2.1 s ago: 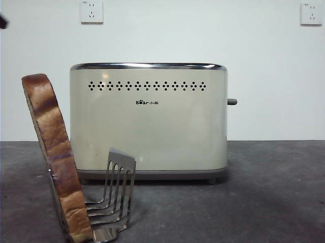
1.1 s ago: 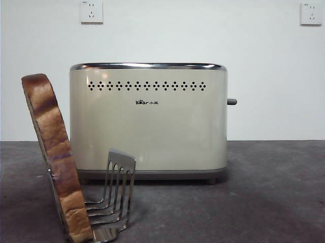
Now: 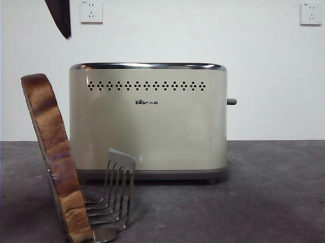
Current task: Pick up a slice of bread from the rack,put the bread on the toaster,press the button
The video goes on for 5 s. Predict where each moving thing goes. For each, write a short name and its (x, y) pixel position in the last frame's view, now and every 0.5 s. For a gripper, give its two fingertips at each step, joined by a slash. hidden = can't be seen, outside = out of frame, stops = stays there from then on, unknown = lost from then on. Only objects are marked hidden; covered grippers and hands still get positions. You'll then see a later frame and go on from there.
slice of bread: (58, 156) (58, 156) (58, 156) (58, 156) (62, 141) (70, 93) (88, 29) (120, 7) (143, 14) (141, 29) (138, 45)
left gripper: (0, 56)/(68, 38) (0, 96)/(69, 84) (8, 100)/(56, 90) (25, 97)/(47, 91) (32, 82)/(45, 77) (32, 65)/(45, 60) outside outside outside outside (128, 18)/(129, 16)

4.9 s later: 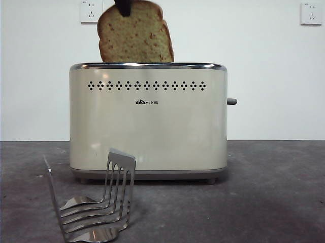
slice of bread: (136, 43) (151, 60) (151, 72) (148, 67) (148, 67) (148, 67) (148, 67) (148, 67) (148, 67) (148, 67) (151, 93)
gray toaster lever: (232, 102) (232, 102) (232, 102) (232, 102) (232, 102) (232, 102) (232, 102) (232, 102) (232, 102) (232, 103) (232, 124)
left gripper: (125, 16)/(127, 14) (144, 33)/(146, 32) (144, 46)/(145, 44) (148, 49)/(149, 46) (142, 20)/(143, 18) outside outside outside outside outside outside
right gripper: outside outside outside outside outside outside (291, 38)/(292, 41) (255, 57)/(256, 59) (236, 78)/(237, 80) (228, 97)/(229, 99) (228, 118)/(230, 120)

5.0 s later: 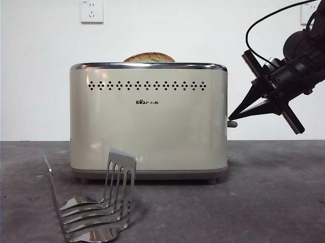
slice of bread: (151, 93) (153, 99) (153, 99) (153, 99) (153, 84) stops
gray toaster lever: (232, 124) (232, 134) (232, 134) (232, 133) (232, 112) stops
right gripper: (229, 118)/(230, 120) (228, 127)/(229, 129) (227, 127)/(229, 129) (227, 126)/(228, 128) (232, 95)/(234, 97) (277, 14)/(278, 16) outside outside outside outside outside

